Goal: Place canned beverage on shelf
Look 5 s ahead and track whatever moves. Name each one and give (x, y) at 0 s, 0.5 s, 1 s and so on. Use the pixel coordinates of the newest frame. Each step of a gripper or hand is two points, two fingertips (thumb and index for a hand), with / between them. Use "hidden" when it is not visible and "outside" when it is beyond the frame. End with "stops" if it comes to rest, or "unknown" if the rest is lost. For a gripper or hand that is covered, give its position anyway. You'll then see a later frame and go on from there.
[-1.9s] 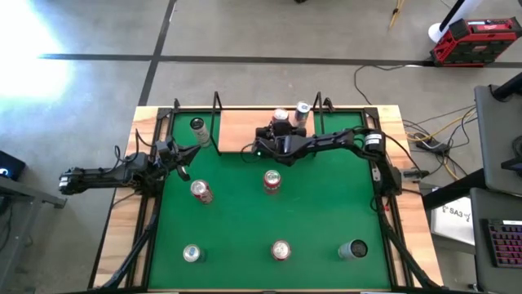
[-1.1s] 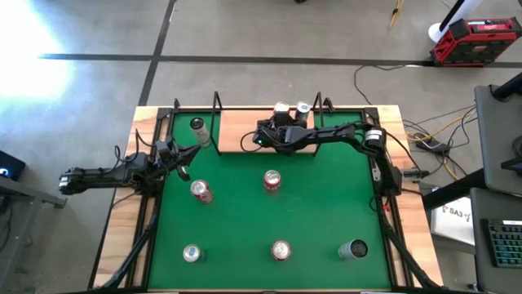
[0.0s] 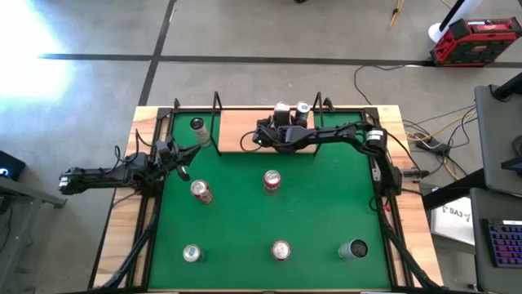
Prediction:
robot's right gripper: (271, 116)/(290, 116) (280, 141)/(299, 142) (291, 178)/(311, 179) (306, 203)/(327, 200) (326, 225)/(349, 226) (348, 235)/(372, 238) (353, 245)/(377, 246) (347, 245)/(370, 244) (349, 255)/(372, 252) (348, 250)/(365, 248) (346, 245)/(359, 243)

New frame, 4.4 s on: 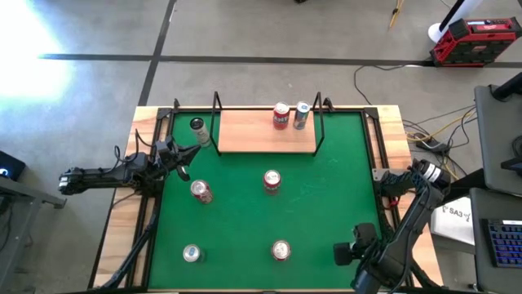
tall silver can with black top: (353, 249) hidden hidden hidden (287, 149) (275, 139) (269, 131) stops
robot's right gripper: (348, 250)/(367, 248) (348, 248)/(362, 247) (328, 214)/(341, 211) (302, 167)/(314, 163) (280, 144)/(292, 138) (264, 133)/(274, 126) (264, 131)/(272, 121) (264, 132)/(271, 122) (261, 133)/(269, 122) (262, 136)/(275, 122) (265, 147)/(282, 137)

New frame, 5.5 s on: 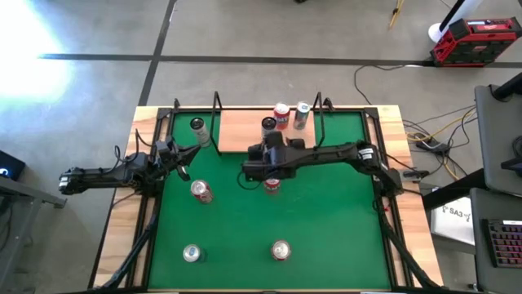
tall silver can with black top: (268, 132) (268, 132) (268, 132) (268, 132) (268, 132) (264, 131) (263, 124) (262, 117) (259, 115) stops
robot's right gripper: (265, 142)/(285, 139) (262, 140)/(282, 137) (261, 132)/(280, 131) (259, 128)/(278, 128) (263, 128)/(274, 128) (257, 126)/(269, 126) (256, 117)/(269, 116) (255, 111)/(268, 110) (253, 111)/(265, 109) stops

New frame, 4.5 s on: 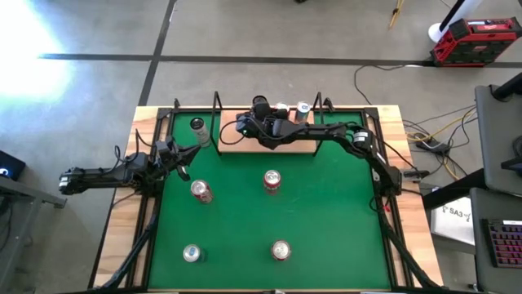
gloved human hand: outside outside outside outside outside outside outside (311, 279)/(292, 266) (305, 271)/(287, 260) (301, 267)/(284, 255) (298, 265)/(282, 252)
robot's right gripper: (254, 107)/(267, 105) (253, 107)/(265, 106) (252, 107)/(267, 105) (251, 107)/(270, 104) (255, 119)/(272, 114) (254, 119)/(268, 108) (256, 117)/(265, 103) (258, 111)/(263, 95) (259, 111)/(263, 94) (256, 110)/(260, 93) (253, 111)/(258, 95)

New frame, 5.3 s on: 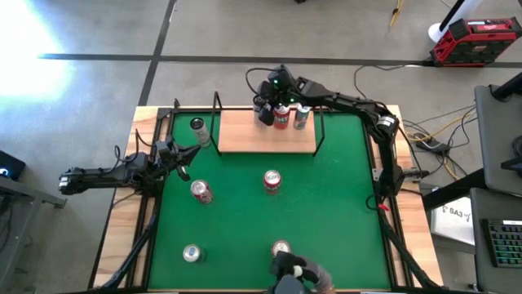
gloved human hand: (298, 270)/(283, 254) (299, 274)/(286, 256) (299, 283)/(286, 265) (300, 289)/(289, 269) (299, 292)/(289, 273) outside outside outside outside outside outside
robot's right gripper: (254, 109)/(258, 97) (254, 108)/(259, 98) (253, 108)/(260, 99) (254, 109)/(263, 100) (253, 110)/(262, 102) (254, 110)/(264, 102) (254, 109)/(264, 101) (253, 108)/(263, 100) (252, 109)/(263, 100) (253, 111)/(267, 101) (259, 119)/(272, 108)

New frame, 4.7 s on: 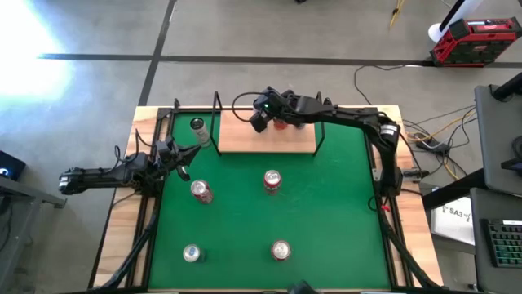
robot's right gripper: (258, 113)/(272, 103) (267, 132)/(279, 119) (288, 164)/(303, 151) (300, 216)/(316, 204) (298, 251)/(299, 227) (293, 262)/(286, 239) (288, 265)/(279, 243) (287, 264)/(277, 243) (290, 261)/(279, 240) (288, 256)/(277, 235) (286, 256)/(275, 237)

